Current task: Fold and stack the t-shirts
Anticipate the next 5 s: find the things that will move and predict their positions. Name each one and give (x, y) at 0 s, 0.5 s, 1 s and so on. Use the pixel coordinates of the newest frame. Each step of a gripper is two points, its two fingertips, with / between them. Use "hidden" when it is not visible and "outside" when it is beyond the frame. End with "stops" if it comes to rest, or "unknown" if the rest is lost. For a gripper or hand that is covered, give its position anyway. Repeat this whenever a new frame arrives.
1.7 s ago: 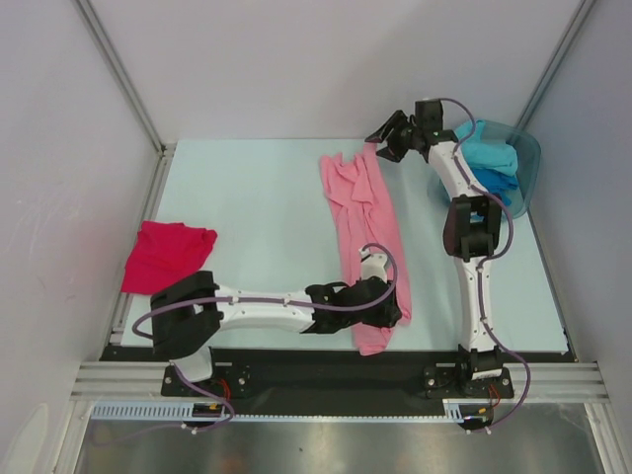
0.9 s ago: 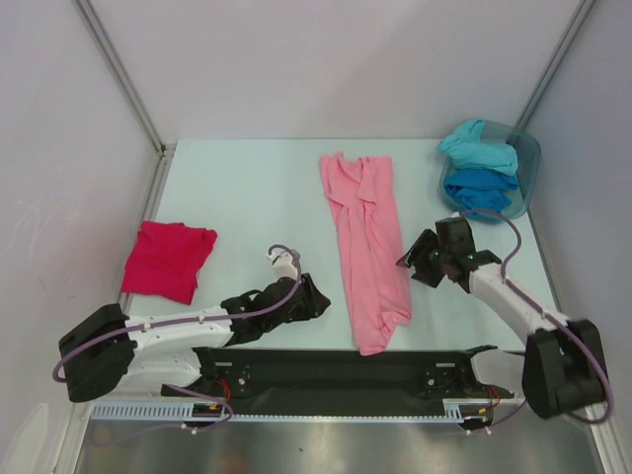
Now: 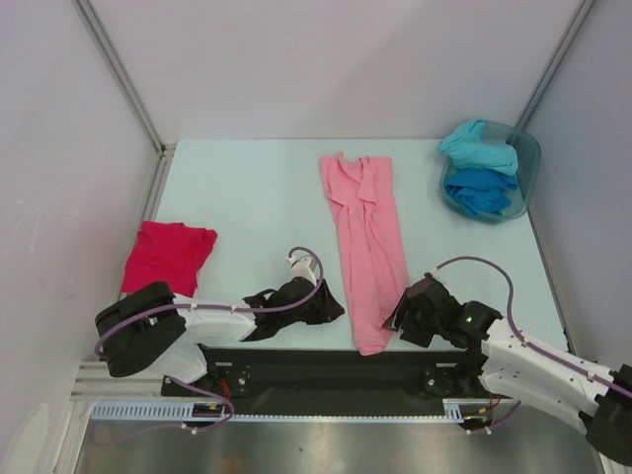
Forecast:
pink t-shirt: (368, 245) (368, 245) (368, 245) (369, 248) (372, 254) (375, 258) stops
robot's left gripper: (334, 310)/(343, 309) (335, 307)/(344, 307) (336, 307)/(344, 306) (335, 308)/(343, 308) (338, 309)/(346, 309) (339, 308)/(346, 308) (337, 304)/(345, 303) (330, 293)/(338, 292) (319, 230)/(326, 225) (325, 190)/(332, 185) (307, 193)/(316, 189)
robot's right gripper: (384, 326)/(401, 336) (379, 328)/(396, 337) (390, 321)/(391, 322) (396, 326)/(396, 326) (411, 348)/(411, 348) (398, 346)/(419, 358) (377, 297)/(399, 308) (407, 267)/(427, 281) (392, 219)/(409, 231) (391, 180)/(405, 192) (403, 168)/(416, 181)

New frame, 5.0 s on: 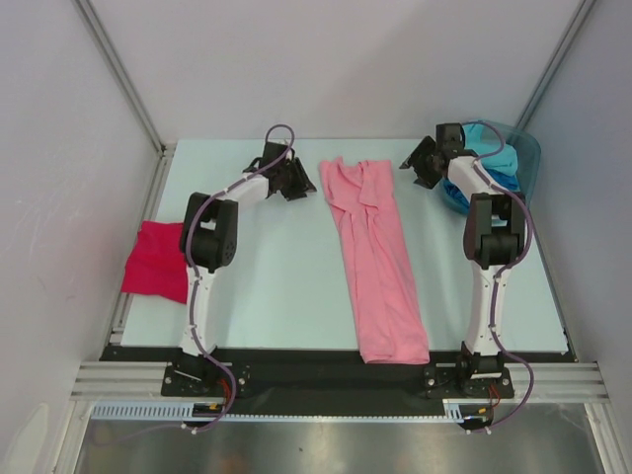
pink t-shirt: (376, 261) (376, 261) (377, 262) (369, 251) (351, 236) (352, 237) (357, 241) stops
robot's left gripper: (308, 195)/(316, 191) (327, 191)/(336, 186) (337, 190)/(337, 190) (327, 175)/(327, 175) (292, 166)/(293, 166) (338, 185)/(344, 183) (328, 188)/(335, 185) (294, 191)/(311, 184) (286, 206)/(303, 198) (296, 240)/(313, 233) (337, 304)/(354, 302)
robot's right gripper: (402, 168)/(416, 181) (404, 172)/(417, 185) (409, 169)/(421, 183) (410, 178)/(421, 192) (418, 177)/(429, 191) (414, 183)/(424, 197) (416, 189)/(427, 203) (392, 178)/(402, 190) (365, 171)/(377, 181) (361, 177)/(363, 178) (368, 175)/(368, 176)

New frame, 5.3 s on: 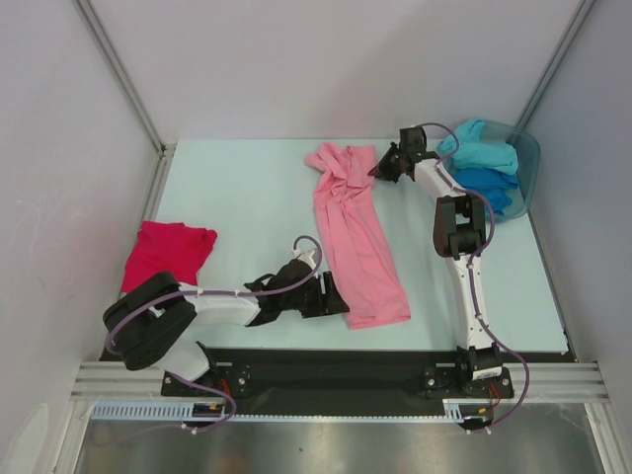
robot's left gripper: (331, 311)/(348, 309) (342, 315)/(356, 313) (350, 320)/(350, 320) (331, 322)/(331, 322) (318, 337)/(330, 335) (315, 325)/(327, 324) (311, 297)/(325, 297) (306, 312)/(318, 312) (310, 314)/(323, 315) stops
robot's right gripper: (372, 175)/(372, 175) (373, 174)/(373, 174) (376, 173)/(376, 173) (383, 171)/(383, 171) (380, 165)/(386, 171) (381, 161)/(394, 172) (398, 205)/(414, 217) (394, 284)/(411, 294) (378, 316)/(393, 324) (365, 318)/(378, 325) (369, 320)/(380, 327)

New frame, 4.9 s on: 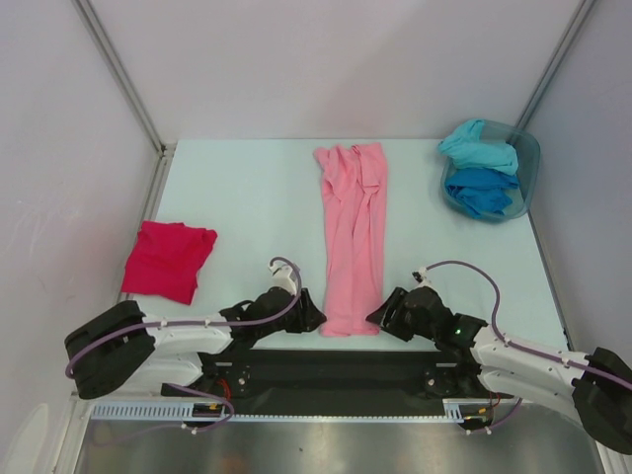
pink t-shirt: (354, 235) (354, 235) (354, 236) (355, 239) (354, 247) (352, 238) (353, 228) (354, 222) (353, 218) (353, 214) (353, 212)
robot's left gripper: (313, 316)/(325, 316) (321, 316)/(329, 316) (329, 318)/(329, 318) (334, 316)/(334, 316) (332, 335)/(332, 335) (325, 312)/(325, 312) (318, 273)/(318, 273) (325, 253)/(325, 253) (330, 240)/(330, 240) (330, 215)/(330, 215) (329, 217)/(330, 217)
robot's right gripper: (368, 320)/(380, 327) (371, 321)/(379, 326) (381, 323)/(381, 323) (388, 327)/(388, 327) (391, 331)/(391, 331) (387, 319)/(387, 319) (393, 271)/(393, 271) (387, 265)/(387, 265) (370, 237)/(370, 237) (372, 228)/(372, 228) (371, 213)/(371, 213)

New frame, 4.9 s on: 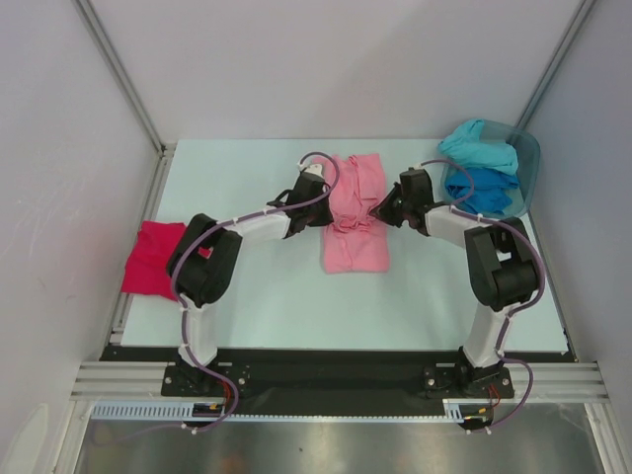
robot's left gripper: (330, 217)/(331, 217) (321, 214)/(331, 213) (304, 225)/(315, 223) (311, 262)/(321, 260) (316, 262)/(325, 260) (320, 259)/(329, 258) (330, 260)/(330, 260) (324, 260)/(324, 260) (318, 257)/(318, 257) (320, 258)/(320, 258) (323, 264)/(326, 264)
robot's right gripper: (372, 214)/(372, 214) (365, 209)/(375, 216) (383, 202)/(394, 210) (392, 259)/(401, 266) (384, 259)/(392, 265) (381, 257)/(388, 261) (383, 260)/(384, 260) (392, 257)/(392, 257) (392, 255)/(396, 258) (386, 249)/(399, 258) (386, 249)/(398, 258)

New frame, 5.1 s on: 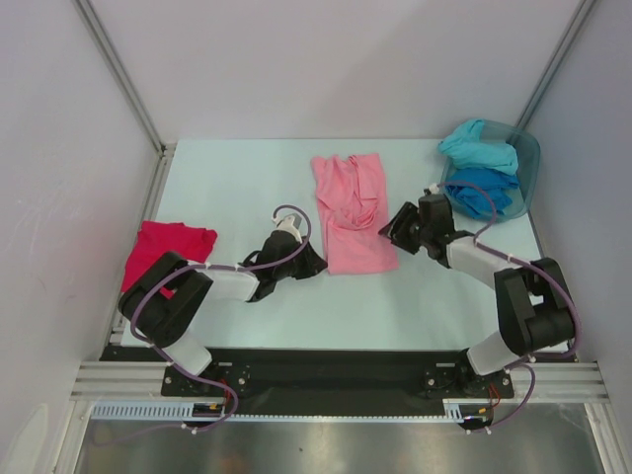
robot's left gripper: (324, 265)/(327, 264) (326, 266)/(328, 265) (327, 264)/(328, 264) (328, 266)/(329, 265) (328, 264)/(329, 264) (316, 275)/(321, 274) (315, 268)/(321, 267) (322, 269)/(329, 267) (318, 273)/(328, 268) (321, 268)/(331, 263) (327, 264)/(338, 259)
robot's right gripper: (380, 233)/(392, 241) (362, 225)/(372, 232) (365, 228)/(365, 228) (358, 209)/(358, 209) (353, 202)/(371, 215) (385, 222)/(405, 236) (393, 265)/(412, 279) (386, 255)/(403, 268) stops

